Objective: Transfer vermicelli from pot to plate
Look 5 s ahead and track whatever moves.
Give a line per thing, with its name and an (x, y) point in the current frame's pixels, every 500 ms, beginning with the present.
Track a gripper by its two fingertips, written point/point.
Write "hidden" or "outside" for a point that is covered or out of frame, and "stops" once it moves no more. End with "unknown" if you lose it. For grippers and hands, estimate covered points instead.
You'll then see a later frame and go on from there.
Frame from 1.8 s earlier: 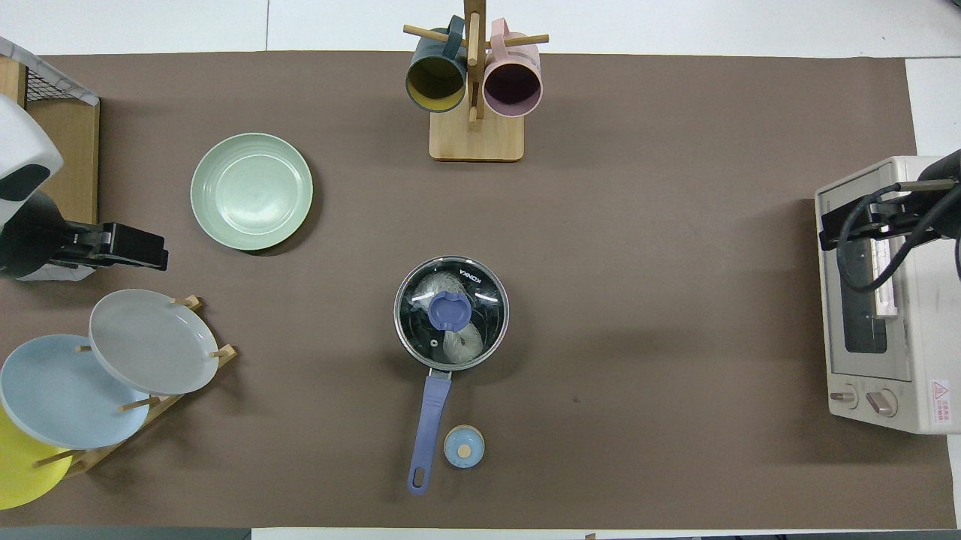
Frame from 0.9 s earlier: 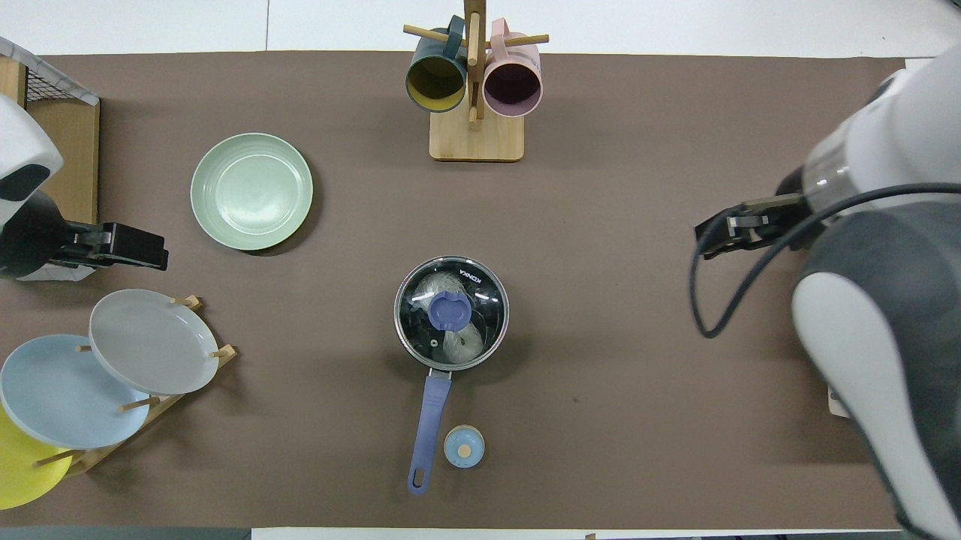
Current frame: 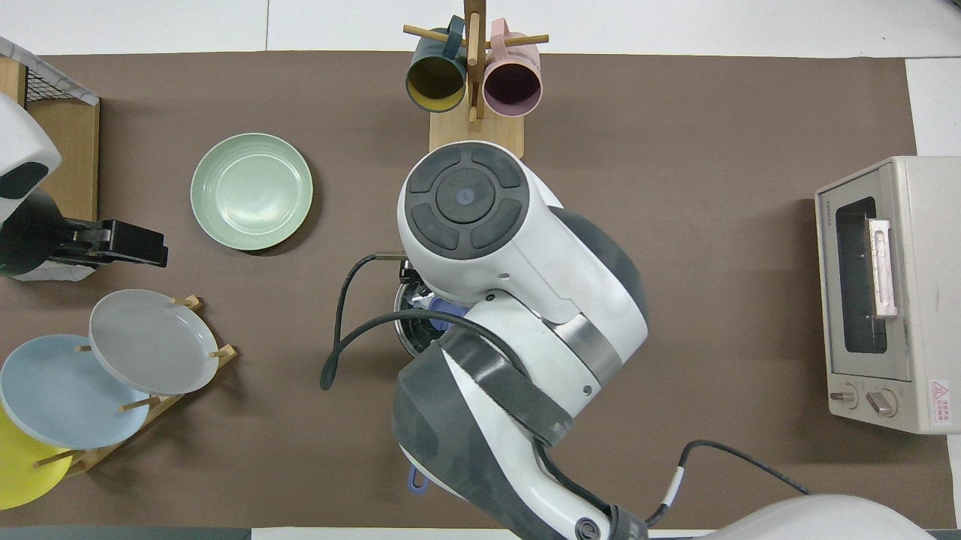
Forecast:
glass lid with blue knob: (451, 312) hidden hidden hidden hidden hidden hidden hidden hidden (515, 247) (605, 213)
robot's left gripper: (156, 254)/(71, 253) (156, 253)/(71, 252) (156, 252)/(71, 251) (156, 251)/(71, 250) (156, 251)/(71, 250) (156, 250)/(71, 249) (156, 250)/(71, 249) (157, 250)/(72, 249) (158, 250)/(73, 249) (168, 250)/(83, 250) (350, 262)/(276, 272)
robot's right gripper: (506, 286)/(435, 281) (478, 305)/(415, 301) (480, 313)/(420, 310) (475, 315)/(425, 313) (472, 316)/(423, 315) (471, 315)/(424, 315) (470, 314)/(427, 315) (470, 313)/(429, 314) (481, 292)/(438, 295) (542, 242)/(498, 249) (634, 204)/(592, 215)

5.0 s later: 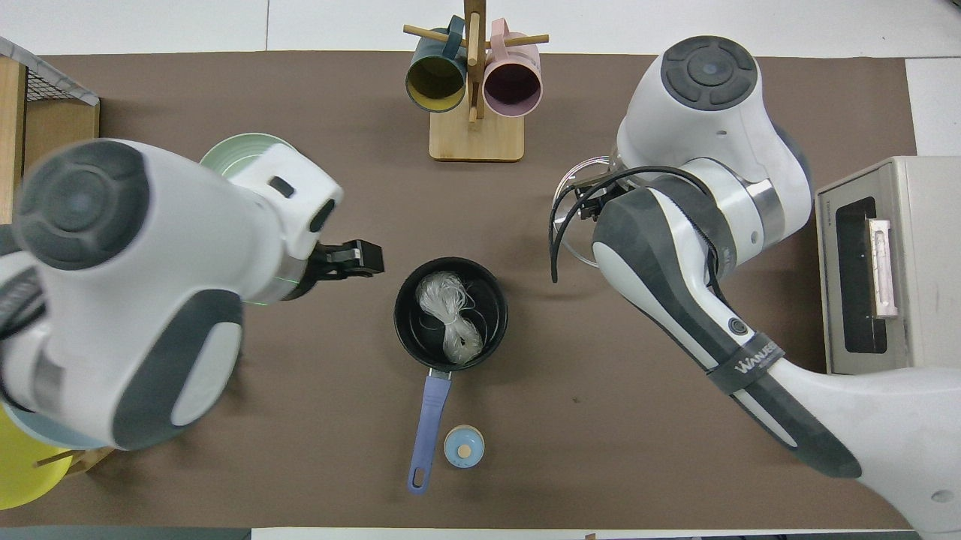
glass lid with blue knob: (610, 212) (637, 213) (664, 212) (675, 215) stops
white vermicelli bundle: (451, 316) (451, 316) (451, 316) (451, 316) (447, 315) (431, 306) (300, 238) (236, 195) (251, 201) stops
robot's left gripper: (362, 265)/(290, 275) (480, 310)/(422, 319) (480, 312)/(424, 317) (481, 311)/(427, 312) (455, 304)/(440, 303) (431, 286)/(417, 287) (289, 212)/(273, 214) (228, 177)/(215, 178) (248, 178)/(236, 179) (252, 181)/(240, 181) (257, 174)/(216, 173)
robot's right gripper: (637, 204)/(596, 214) (662, 205)/(624, 217) (690, 203)/(654, 217) (707, 204)/(671, 219) (714, 203)/(665, 223) (744, 194)/(686, 215) (832, 199)/(755, 221) (863, 219)/(776, 236) (874, 253)/(786, 265) (890, 268)/(800, 279) (897, 265)/(807, 275)

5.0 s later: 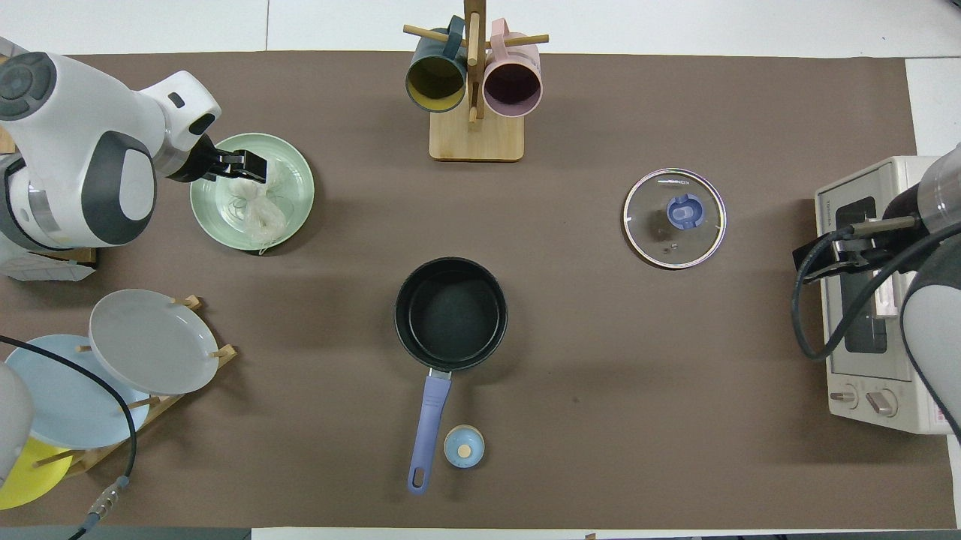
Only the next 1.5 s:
robot's left gripper: (257, 174)/(213, 172) (182, 156)/(110, 160) (140, 227)/(57, 233) (155, 241)/(72, 245)
robot's right gripper: (897, 265)/(807, 274) (897, 260)/(807, 269) (923, 257)/(833, 261) (919, 258)/(837, 261)

